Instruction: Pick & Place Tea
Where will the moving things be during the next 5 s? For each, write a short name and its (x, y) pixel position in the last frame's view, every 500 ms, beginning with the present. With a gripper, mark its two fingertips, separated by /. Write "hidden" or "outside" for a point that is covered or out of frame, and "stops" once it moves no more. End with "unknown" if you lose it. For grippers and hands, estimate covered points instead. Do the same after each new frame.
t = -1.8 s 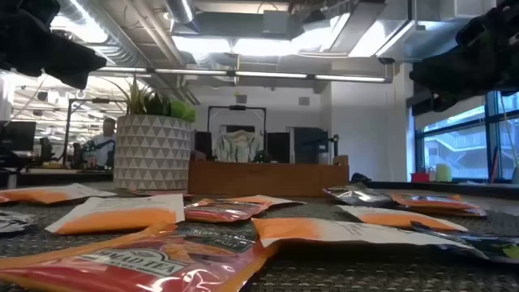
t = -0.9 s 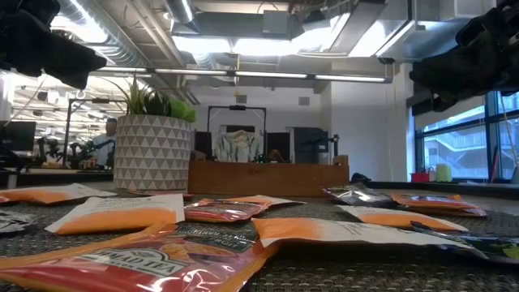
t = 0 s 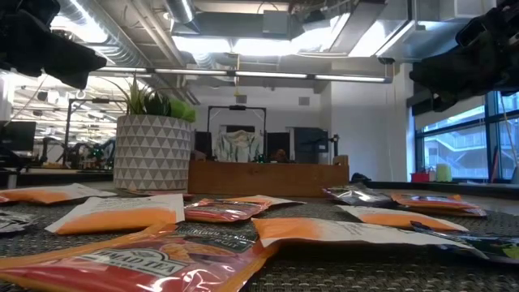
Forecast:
robot's left gripper: (105, 61)/(94, 55) (105, 61)/(94, 55) (105, 61)/(94, 55) (105, 61)/(94, 55) (105, 61)/(94, 55) (105, 61)/(94, 55) (105, 61)/(94, 55) (106, 62)/(95, 55) (109, 42)/(100, 33) (128, 40)/(120, 31) (160, 70)/(152, 61)
robot's right gripper: (421, 66)/(409, 77) (421, 66)/(409, 77) (421, 66)/(409, 77) (421, 65)/(410, 77) (421, 66)/(409, 77) (421, 66)/(409, 77) (421, 66)/(410, 77) (421, 67)/(409, 75) (421, 29)/(408, 44) (391, 17)/(370, 43) (373, 88)/(350, 112)

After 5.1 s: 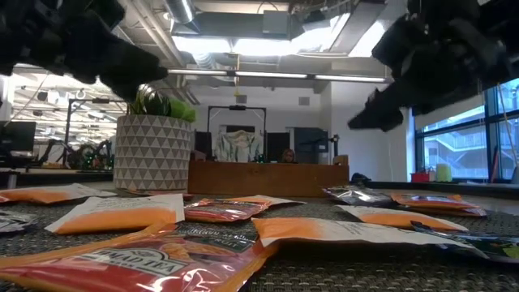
black tea packet: (358, 195) (358, 195) (358, 195) (360, 194) (364, 193) (367, 193) (370, 193) (373, 195) (373, 184) (375, 182) (383, 188)
red and orange tea packet: (431, 201) (431, 201) (431, 201) (435, 202) (441, 202) (448, 203) (450, 204) stops
robot's left gripper: (169, 70)/(161, 62) (215, 72)/(208, 65) (227, 81)/(221, 74) (227, 81)/(221, 74) (231, 91)/(227, 85) (322, 119)/(322, 119) (385, 166)/(385, 166) (356, 199)/(356, 199) (351, 204)/(351, 204) (349, 209)/(349, 209) (347, 212)/(348, 212)
robot's right gripper: (367, 110)/(349, 128) (366, 167)/(363, 172) (358, 180)/(359, 187) (359, 193)/(359, 199) (359, 200)/(359, 201) (361, 202)/(361, 202) (360, 201)/(360, 201) (358, 199)/(358, 199) (358, 183)/(359, 197) (362, 176)/(362, 199) (362, 177)/(371, 203)

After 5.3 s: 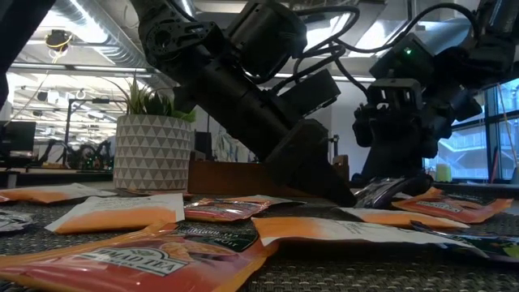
black tea packet: (389, 192) (383, 194) (338, 128) (316, 134) (312, 152) (312, 161) (313, 165) stops
robot's left gripper: (347, 213)/(347, 213) (347, 208)/(347, 208) (303, 96)/(301, 91) outside (265, 8)/outside (259, 35)/(252, 26) (271, 88)/(270, 86) (276, 78)/(276, 72) (357, 36)/(359, 27) (414, 142)/(421, 139) (415, 165)/(421, 163)
robot's right gripper: (364, 182)/(370, 200) (366, 192)/(366, 193) (338, 109)/(338, 110) (319, 113)/(319, 113) (312, 137)/(312, 137) (311, 137)/(313, 137) (312, 114)/(316, 115) (310, 113)/(312, 116) (376, 121)/(372, 132) (428, 162)/(430, 173) (461, 172)/(464, 183)

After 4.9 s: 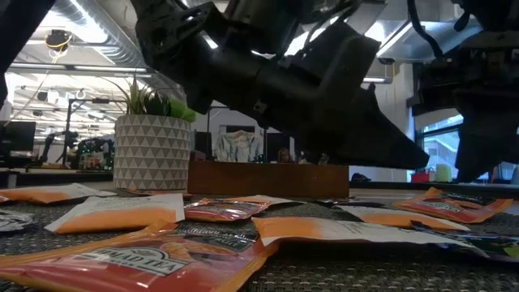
red and orange tea packet: (452, 205) (452, 205) (454, 206) (457, 208) (457, 208) (456, 207) (436, 185) (344, 98) (282, 104) (272, 149) (269, 153)
robot's left gripper: (418, 162)/(424, 160) (410, 168)/(416, 166) (430, 201)/(438, 201) (431, 212)/(439, 212) (428, 213)/(436, 214) (426, 214)/(434, 215) (377, 148)/(382, 148) (296, 32)/(295, 22) (216, 16)/(209, 3) (209, 33)/(202, 20) (208, 35)/(202, 23)
robot's right gripper: (460, 171)/(462, 182) (470, 186)/(471, 196) (467, 183)/(468, 194) (467, 183)/(471, 194) (475, 203)/(480, 213) (476, 205)/(477, 207) (466, 189)/(466, 190) (345, 67)/(345, 67) (291, 102)/(291, 102) (280, 140)/(280, 140) (273, 141)/(273, 141)

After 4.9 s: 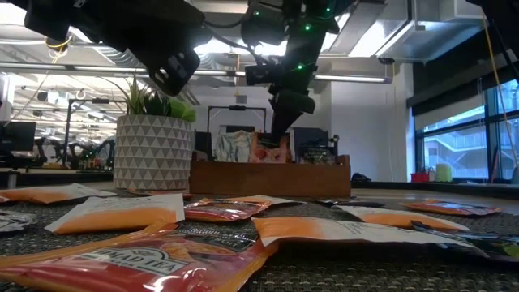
red and orange tea packet: (269, 152) (269, 156) (269, 160) stops
robot's left gripper: (208, 35)/(202, 23) (208, 37)/(201, 25) (208, 37)/(201, 25) (205, 41)/(199, 29) (336, 63)/(336, 54) (409, 138)/(414, 134) (338, 195)/(341, 196) (365, 185)/(369, 184) (384, 221)/(390, 220) (383, 223)/(388, 223) (381, 225)/(386, 225)
robot's right gripper: (273, 141)/(273, 141) (273, 143)/(273, 143) (274, 143)/(274, 140) (310, 84)/(311, 85) (407, 116)/(405, 124) (438, 157)/(439, 163) (376, 129)/(377, 136) (382, 153)/(379, 162) (391, 194)/(388, 203) (390, 187)/(386, 206) (397, 173)/(392, 205)

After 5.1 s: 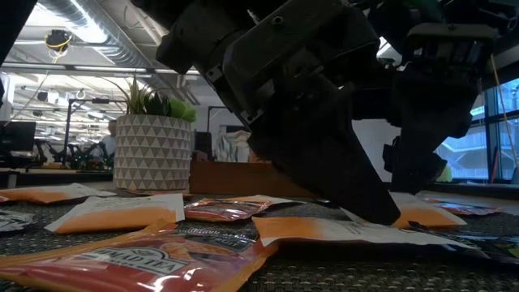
white and orange tea packet: (401, 212) (403, 201) (401, 193) (402, 196) (399, 192) (390, 181) (350, 134) (286, 85) (236, 105) (229, 138) (230, 140)
robot's left gripper: (381, 225)/(386, 225) (381, 225)/(385, 225) (380, 226)/(385, 226) (380, 227)/(385, 227) (380, 227)/(385, 227) (368, 195)/(371, 193) outside outside outside stops
robot's right gripper: (399, 173)/(394, 204) (396, 178)/(393, 194) (383, 161)/(380, 180) (375, 150)/(373, 181) (380, 164)/(379, 175) (376, 171)/(376, 172) (357, 102)/(357, 102) (295, 62)/(295, 62) (239, 100)/(239, 100) (237, 134)/(237, 134) (238, 135)/(239, 135)

